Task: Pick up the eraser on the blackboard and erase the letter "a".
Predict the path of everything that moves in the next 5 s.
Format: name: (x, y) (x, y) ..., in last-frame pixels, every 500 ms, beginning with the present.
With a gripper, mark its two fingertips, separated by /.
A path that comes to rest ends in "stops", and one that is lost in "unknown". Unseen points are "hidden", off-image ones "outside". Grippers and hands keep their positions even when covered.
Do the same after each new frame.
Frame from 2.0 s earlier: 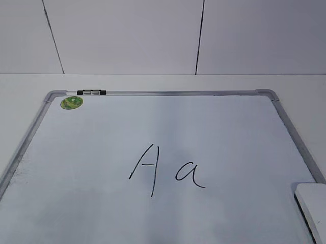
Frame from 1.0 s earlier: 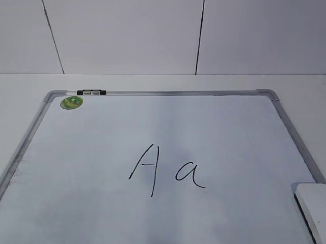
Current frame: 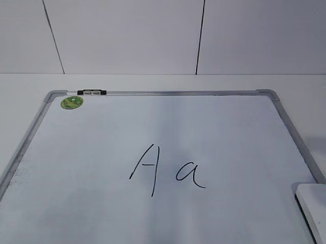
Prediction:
right gripper: outside outside outside (325, 214)/(325, 214) (325, 228)/(325, 228) (320, 237)/(325, 236) (314, 233)/(325, 232) (312, 234)/(325, 233) stops

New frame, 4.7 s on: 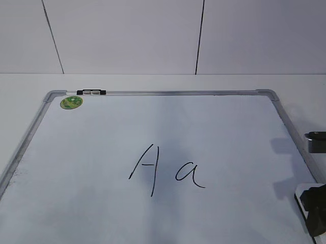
white board eraser: (325, 223) (325, 223) (325, 212) (325, 192) (320, 184) (314, 182) (317, 183) (318, 181) (315, 178) (312, 177) (311, 177)
left gripper: outside outside outside outside outside outside outside (2, 151)/(0, 151) (9, 155)/(0, 156) (15, 163)/(2, 165) (16, 165)/(2, 166)
right gripper: (312, 236)/(325, 235) (312, 236)/(325, 235) (308, 221)/(325, 220) (309, 200)/(325, 199) (301, 192)/(325, 191) (294, 189)/(325, 188) (298, 190)/(325, 189) (298, 189)/(325, 188) (296, 185)/(325, 184) (292, 184)/(325, 183) (291, 184)/(325, 183)

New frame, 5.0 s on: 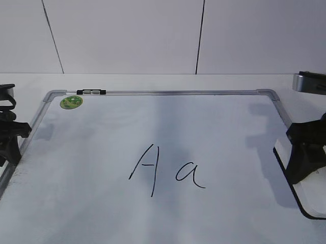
white board eraser: (311, 177) (311, 177) (311, 177) (299, 162) (264, 158) (233, 167) (225, 170) (224, 172) (219, 170) (217, 173) (210, 179)
right gripper: (291, 184)/(325, 183) (291, 184)/(325, 183) (291, 184)/(325, 183) (280, 168)/(325, 167) (247, 164)/(289, 157) (217, 175)/(255, 162) (209, 178)/(246, 163) (208, 181)/(244, 166) (204, 178)/(239, 165) (202, 181)/(237, 168) (195, 187)/(229, 172)

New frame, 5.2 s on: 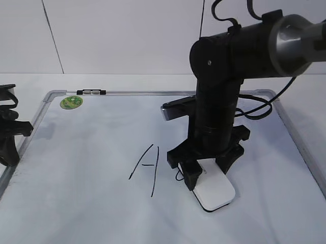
white board eraser: (206, 182) (194, 191) (205, 182) (217, 173) (209, 181) (201, 189) (187, 199) (192, 191) (206, 152) (220, 91) (261, 48)
right gripper: (191, 190)/(225, 174) (178, 199)/(213, 182) (189, 191)/(224, 176) (201, 181)/(237, 169) (193, 189)/(229, 175) (185, 198)/(220, 180) (171, 207)/(206, 189) (177, 199)/(212, 182) (191, 160)/(226, 149) (203, 98)/(242, 89) (240, 56)/(285, 48)

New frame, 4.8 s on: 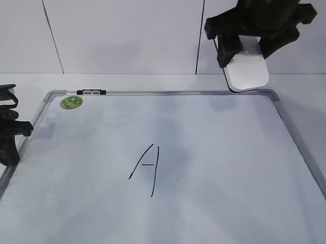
white board eraser: (242, 60) (288, 33) (308, 62) (315, 113) (315, 136) (305, 138) (294, 141) (289, 142) (291, 141) (291, 143) (290, 148)
right gripper: (222, 68)/(265, 59) (267, 40)/(314, 34) (286, 69)/(325, 66) (294, 121)/(325, 119) (295, 143)/(324, 142) (286, 144)/(318, 143) (276, 146)/(312, 144) (272, 147)/(310, 145) (274, 147)/(312, 145) (274, 149)/(312, 146) (273, 153)/(310, 150)

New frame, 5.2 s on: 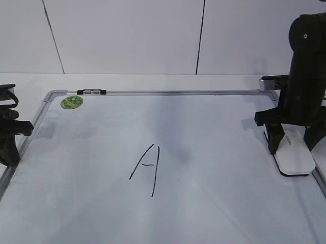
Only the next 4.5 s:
left gripper: (15, 165)/(8, 166) (15, 165)/(8, 166) (15, 165)/(8, 166) (17, 154)/(8, 155) (13, 131)/(4, 132) outside outside outside outside outside
right gripper: (273, 155)/(310, 151) (274, 155)/(311, 151) (275, 138)/(312, 135) (279, 116)/(318, 114) (288, 96)/(324, 94) outside outside outside outside outside

